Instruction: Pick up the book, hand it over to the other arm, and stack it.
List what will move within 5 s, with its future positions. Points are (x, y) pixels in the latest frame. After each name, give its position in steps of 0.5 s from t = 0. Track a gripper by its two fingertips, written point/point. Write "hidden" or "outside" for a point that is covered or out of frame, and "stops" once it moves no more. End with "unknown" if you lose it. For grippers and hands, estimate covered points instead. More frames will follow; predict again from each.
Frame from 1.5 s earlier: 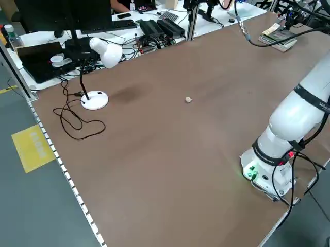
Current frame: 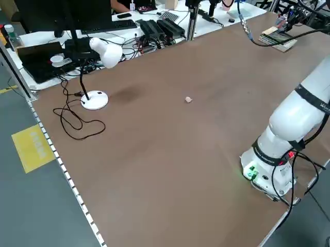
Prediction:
left gripper: (191, 20)/(211, 17) (191, 20)/(211, 17) (191, 19)/(211, 16) (191, 17)/(211, 14) (190, 15)/(210, 12) (190, 14)/(209, 10) (188, 13)/(208, 10) stops
right gripper: (277, 28)/(283, 32) (277, 25)/(285, 30) (278, 22)/(286, 28) (278, 19)/(288, 24) (279, 15)/(289, 21) (279, 13)/(289, 19) stops

